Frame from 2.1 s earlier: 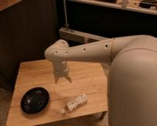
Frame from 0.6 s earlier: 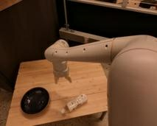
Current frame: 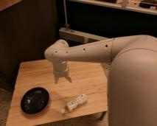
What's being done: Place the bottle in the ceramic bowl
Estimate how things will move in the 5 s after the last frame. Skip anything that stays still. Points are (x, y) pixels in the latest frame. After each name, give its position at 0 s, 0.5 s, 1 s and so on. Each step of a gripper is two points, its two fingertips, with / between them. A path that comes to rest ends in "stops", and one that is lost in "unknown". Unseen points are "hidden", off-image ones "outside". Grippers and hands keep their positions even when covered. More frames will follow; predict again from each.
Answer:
robot's right gripper: (55, 83)/(70, 81) (54, 84)/(69, 78) (56, 87)/(65, 75) (56, 87)/(63, 74) (56, 87)/(63, 74) (58, 86)/(59, 72) (63, 83)/(56, 70) (64, 82)/(55, 71) (66, 81)/(52, 73) (74, 85)/(61, 76) (77, 91)/(64, 81)

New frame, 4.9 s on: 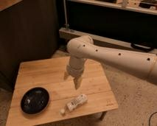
clear plastic bottle with white cap: (75, 104) (75, 104) (75, 104) (75, 104) (75, 104) (75, 104) (75, 104) (75, 104) (75, 105) (73, 104) (66, 99)
robot's right gripper: (76, 89)/(63, 80) (80, 98)/(68, 88) (80, 99)/(68, 89) (80, 99)/(68, 89) (79, 103)/(67, 94) (81, 109)/(69, 100) (80, 111)/(67, 102) (79, 110)/(67, 101) (78, 112)/(67, 103) (72, 108)/(69, 106) (65, 102)/(64, 102)

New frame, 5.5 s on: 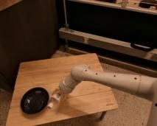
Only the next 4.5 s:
clear plastic bottle with white cap: (59, 95) (51, 95) (44, 96) (37, 100) (32, 106) (33, 109) (33, 110) (33, 110) (34, 107) (34, 105)
robot's right gripper: (56, 97)/(55, 96) (48, 95)/(47, 95) (42, 96)/(41, 96) (35, 101)/(34, 100) (29, 108)/(27, 108) (29, 112)/(28, 112) (34, 115)/(24, 114) (41, 115)/(19, 112) stops

